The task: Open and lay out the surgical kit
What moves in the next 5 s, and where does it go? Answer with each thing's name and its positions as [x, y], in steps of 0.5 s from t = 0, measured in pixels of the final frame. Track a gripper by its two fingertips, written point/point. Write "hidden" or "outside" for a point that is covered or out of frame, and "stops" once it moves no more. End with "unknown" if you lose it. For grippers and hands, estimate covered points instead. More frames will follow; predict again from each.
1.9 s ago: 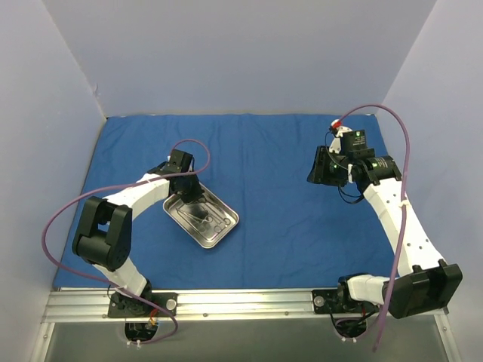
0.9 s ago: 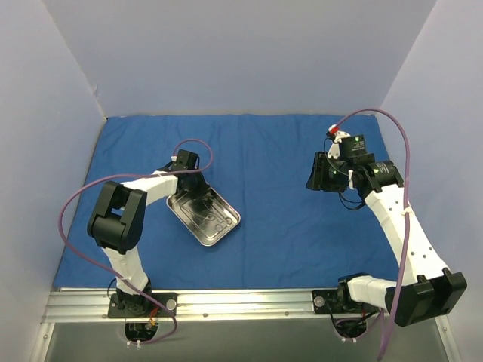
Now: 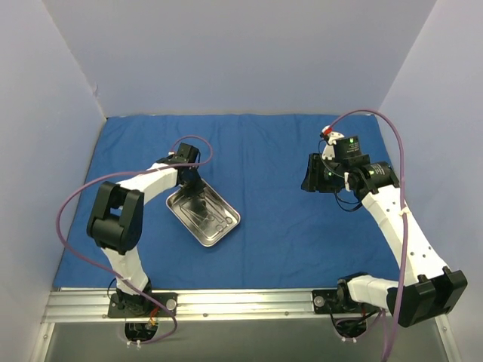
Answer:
steel tweezers: [211, 201] [212, 200] [213, 199] [201, 208] [195, 212] [195, 212] [195, 212] [195, 212] [195, 212] [195, 211] [197, 206]
left gripper: [198, 197]/[204, 192] [202, 194]/[208, 190] [207, 192]/[212, 188] [200, 198]/[206, 195] [190, 194]/[198, 193] [189, 199]/[197, 199] [193, 203]/[201, 205] [200, 206]/[207, 209] [199, 206]/[206, 209] [199, 207]/[203, 210] [198, 202]/[202, 204]
right gripper: [300, 188]/[307, 191] [301, 188]/[307, 191] [301, 188]/[308, 192] [299, 189]/[306, 191] [297, 187]/[304, 189] [295, 185]/[301, 187] stops

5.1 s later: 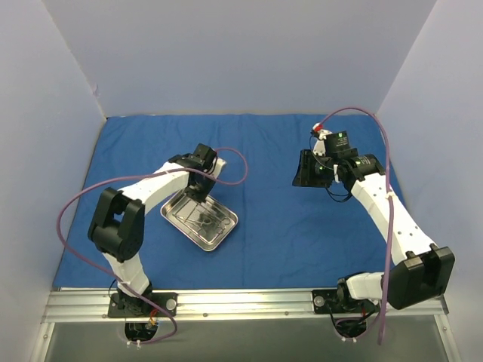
steel tweezers: [198, 204] [225, 178] [239, 171] [244, 168] [264, 167] [338, 170] [332, 170] stops
left gripper: [198, 201]/[202, 203] [228, 168]/[230, 165] [241, 161]/[242, 158] [238, 158]/[241, 154] [209, 159]/[216, 152] [189, 187]/[198, 182] [186, 188]/[195, 183] [183, 188]/[192, 185] [183, 191]/[192, 187] [181, 199]/[191, 194] [181, 199]/[191, 195]
right gripper: [292, 184]/[298, 186] [249, 174]/[252, 177] [236, 168]/[239, 171] [237, 167]/[240, 171] [259, 168]/[262, 171] [336, 173]/[339, 173] [329, 170]/[333, 171] [323, 171]/[328, 171] [322, 173]/[329, 173] [310, 162]/[320, 161] [314, 168]/[326, 167]

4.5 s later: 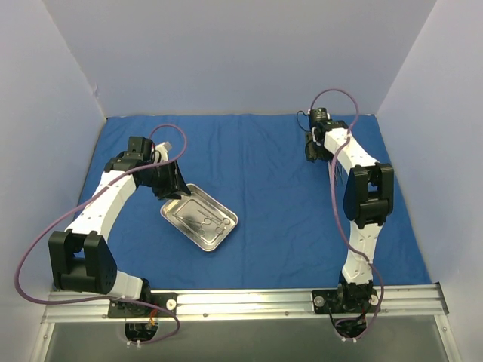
steel tweezers: [329, 171] [329, 171] [329, 171] [329, 171] [326, 170] [304, 166] [235, 167] [230, 170] [229, 170] [233, 173] [237, 171]
left gripper: [181, 199]/[191, 195] [181, 199]/[191, 195] [182, 200]/[192, 196] [181, 201]/[191, 196] [181, 201]/[191, 196] [185, 193]/[194, 188] [202, 169]/[210, 162] [218, 161]/[225, 153] [224, 161]/[227, 158] stops
right gripper: [309, 161]/[320, 161] [314, 168]/[326, 168] [319, 175]/[331, 175] [321, 176]/[333, 177] [323, 177]/[327, 177] [302, 171]/[306, 171] [233, 172]/[236, 173] [228, 174]/[231, 176] [226, 175]/[229, 176] [228, 170]/[231, 173] [228, 175]/[231, 178]

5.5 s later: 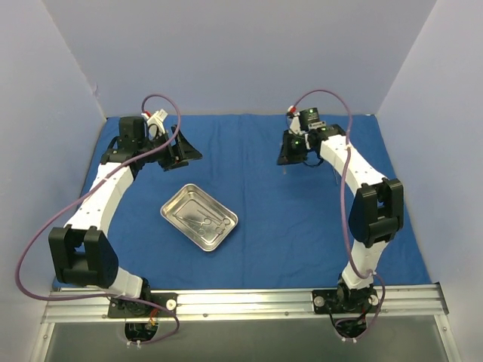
steel tweezers: [285, 161] [330, 167] [328, 170] stops
left gripper: [189, 164]/[203, 156] [187, 177]/[201, 170] [188, 178]/[201, 171] [188, 178]/[201, 171] [187, 178]/[200, 171] [189, 191]/[204, 184] [192, 208]/[208, 201] [195, 218]/[212, 211] [206, 226]/[221, 219] stops
right gripper: [277, 163]/[280, 164] [326, 169]/[330, 169] [325, 172]/[329, 172] [324, 174]/[329, 174] [323, 175]/[330, 175] [310, 171]/[319, 171] [293, 165]/[305, 164] [293, 178]/[308, 178] [288, 181]/[303, 181] stops

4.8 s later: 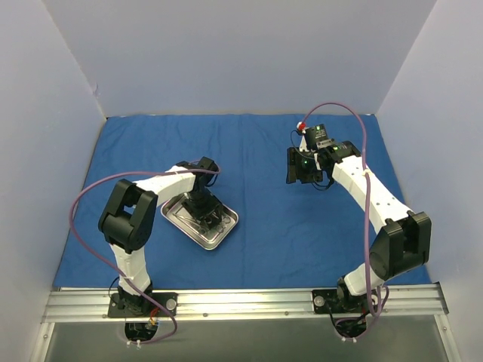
steel scissors: [214, 218] [215, 217] [215, 217] [214, 219] [218, 215] [219, 213] [219, 213] [219, 213] [218, 213] [212, 206] [211, 197]
steel ring-handled forceps: [194, 222] [194, 221] [194, 221] [193, 222] [192, 220] [192, 219] [192, 219] [192, 219] [191, 219] [186, 216] [184, 214]
left gripper: [209, 226]/[221, 219] [210, 225]/[222, 218] [212, 224]/[222, 218] [215, 223]/[219, 220] [209, 207]/[213, 205] [207, 209]/[219, 204] [209, 218]/[223, 212] [212, 222]/[225, 216] [216, 222]/[224, 216] [207, 214]/[214, 210] [203, 205]/[210, 202]
right gripper: [287, 183]/[303, 183] [286, 184]/[302, 183] [286, 184]/[302, 184] [287, 183]/[303, 183] [282, 179]/[297, 179] [278, 176]/[293, 176] [277, 176]/[292, 176] [276, 177]/[291, 177] [276, 177]/[291, 177] [273, 176]/[288, 177] [247, 176]/[262, 178]

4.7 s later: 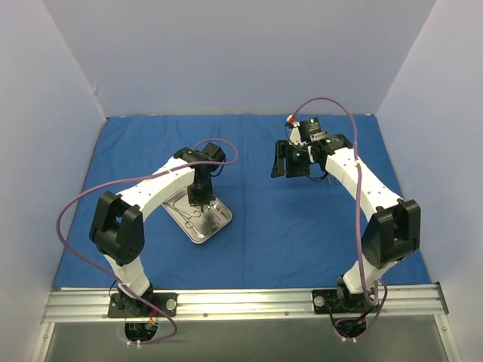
steel scissors: [209, 202] [213, 192] [219, 187] [221, 187] [223, 186] [275, 167] [291, 169] [306, 171] [312, 173] stops
left gripper: [202, 210]/[209, 207] [204, 201]/[211, 198] [208, 195]/[214, 192] [209, 195]/[214, 192] [203, 193]/[215, 193] [184, 191]/[197, 186] [182, 191]/[195, 187] [180, 191]/[193, 188] [179, 192]/[191, 188] [180, 199]/[193, 195] [182, 208]/[196, 202]
right gripper: [272, 176]/[286, 177] [227, 176]/[242, 178] [219, 169]/[232, 172] [214, 176]/[227, 179] [217, 178]/[220, 179] [269, 160]/[273, 162] [286, 164]/[290, 164] [301, 167]/[305, 168] [308, 170]/[312, 170] [289, 169]/[299, 168] [269, 167]/[286, 166]

